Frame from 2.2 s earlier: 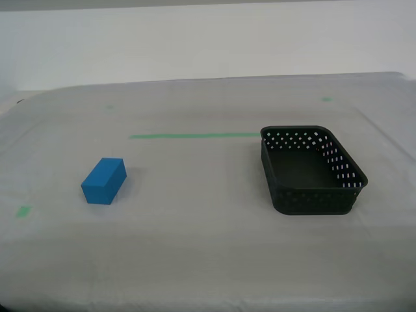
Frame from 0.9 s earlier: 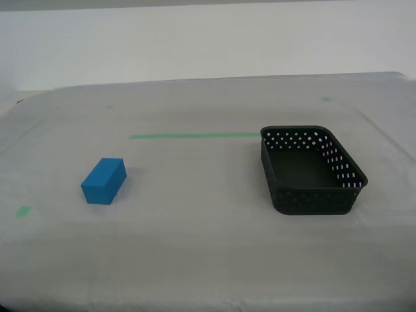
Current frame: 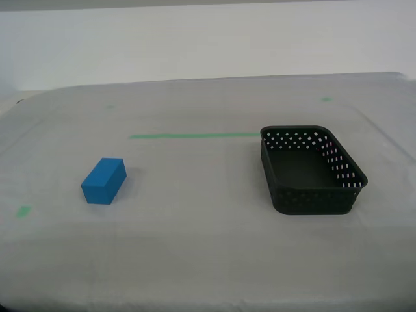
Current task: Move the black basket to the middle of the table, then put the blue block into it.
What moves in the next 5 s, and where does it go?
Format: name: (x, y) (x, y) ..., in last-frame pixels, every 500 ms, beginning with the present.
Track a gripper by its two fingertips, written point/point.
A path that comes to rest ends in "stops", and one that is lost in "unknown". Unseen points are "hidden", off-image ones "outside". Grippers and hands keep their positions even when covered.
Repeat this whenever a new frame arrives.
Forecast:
right gripper: outside outside outside outside outside (396, 35)/(400, 37) (358, 65)/(362, 66) (343, 78)/(351, 78) (338, 77)/(365, 76) (325, 77)/(376, 76) (324, 77)/(376, 76)

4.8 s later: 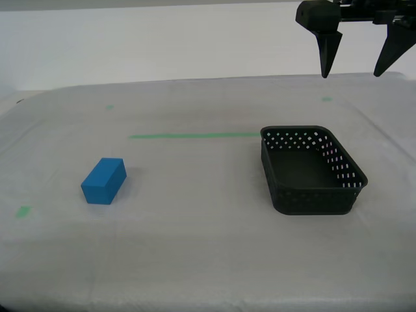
right gripper: (324, 77)/(376, 76) (324, 77)/(377, 75) (326, 96)/(378, 94) (321, 124)/(371, 123) (324, 145)/(374, 143) (319, 155)/(368, 154) (312, 160)/(361, 159) (312, 159)/(361, 157) (313, 169)/(357, 169) (313, 170)/(357, 170) (316, 168)/(348, 168)

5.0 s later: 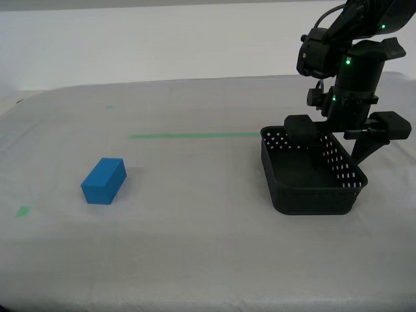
black perforated basket: (311, 170) (311, 170) (307, 171) (303, 159) (301, 119) (295, 76) (271, 60) (248, 78) (226, 96) (225, 117) (228, 120)
right gripper: (316, 168)/(348, 168) (325, 168)/(340, 167) (328, 166)/(335, 166) (326, 151)/(330, 152) (324, 114)/(329, 115) (321, 73)/(325, 74) (299, 54)/(303, 55) (275, 73)/(278, 74) (251, 92)/(254, 92) (249, 113)/(252, 114) (252, 116)/(255, 116)

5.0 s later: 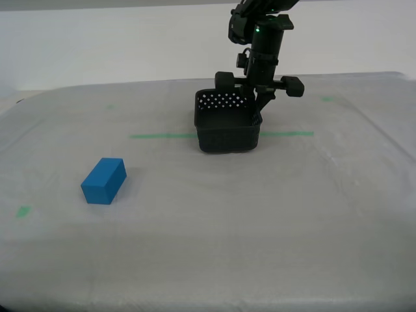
right gripper: (252, 116)/(255, 116) (253, 117)/(258, 117) (247, 119)/(266, 119) (241, 103)/(275, 103) (276, 78)/(314, 78) (312, 53)/(354, 52) (344, 36)/(389, 35) (353, 64)/(398, 65) stops

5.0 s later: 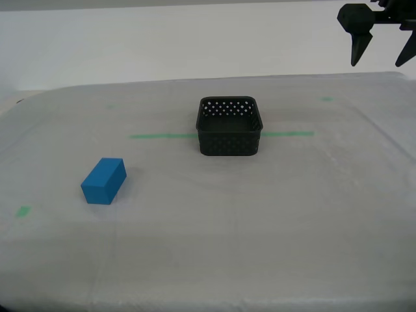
left gripper: outside outside outside (43, 6)/(47, 5) (51, 36)/(56, 35) (56, 65)/(61, 64) (63, 82)/(69, 80) (71, 99)/(77, 98) (74, 102)/(84, 101) (57, 104)/(96, 101) (50, 104)/(106, 103)

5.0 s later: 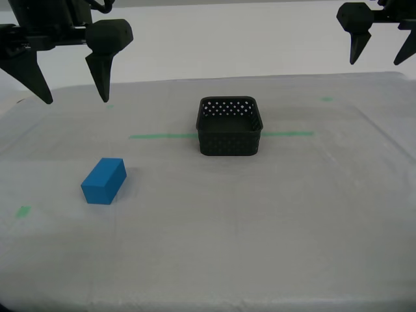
blue block: (104, 181) (104, 181) (104, 181) (104, 181) (104, 181) (104, 181) (104, 181) (104, 181) (100, 182) (108, 163) (128, 127)
left gripper: (50, 103)/(106, 101) (55, 132)/(110, 129) (66, 157)/(118, 157) (83, 173)/(130, 175) (85, 178)/(131, 179) (87, 182)/(132, 184) (90, 183)/(129, 184) (94, 181)/(122, 183) (91, 181)/(117, 184) (98, 162)/(125, 165) (118, 127)/(143, 129)

